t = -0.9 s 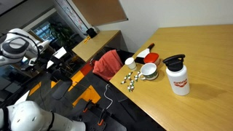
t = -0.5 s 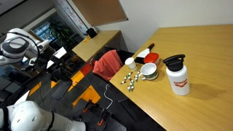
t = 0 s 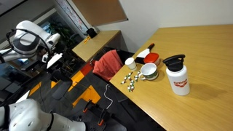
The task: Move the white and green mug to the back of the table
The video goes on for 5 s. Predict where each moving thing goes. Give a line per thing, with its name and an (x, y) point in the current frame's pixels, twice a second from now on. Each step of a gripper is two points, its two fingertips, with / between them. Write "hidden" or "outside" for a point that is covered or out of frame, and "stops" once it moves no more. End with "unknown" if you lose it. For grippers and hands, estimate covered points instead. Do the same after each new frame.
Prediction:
gripper: (78, 61)/(78, 57) (97, 67)/(98, 59) (98, 68)/(100, 59) (116, 65)/(119, 55) (134, 71)/(136, 61) (138, 75)/(141, 65) (142, 76)/(145, 66) (148, 79)/(151, 70) (151, 79)/(153, 75) (151, 77)/(152, 76) (151, 75)/(151, 74)

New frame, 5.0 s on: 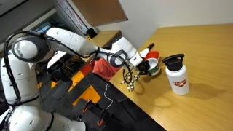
white and green mug: (151, 67) (147, 56) (145, 46) (145, 42) (147, 41) (153, 37) (163, 38) (167, 43) (171, 47) (173, 51) (174, 52)
gripper: (151, 75)/(151, 74) (147, 65)/(147, 64) (145, 51)/(145, 50) (146, 50)/(146, 49) (147, 51)/(148, 49) (154, 43)/(154, 42) (162, 46)/(162, 45) (168, 52)/(169, 51) (171, 56)/(172, 55) (171, 60)/(171, 59) (170, 61)/(171, 60)

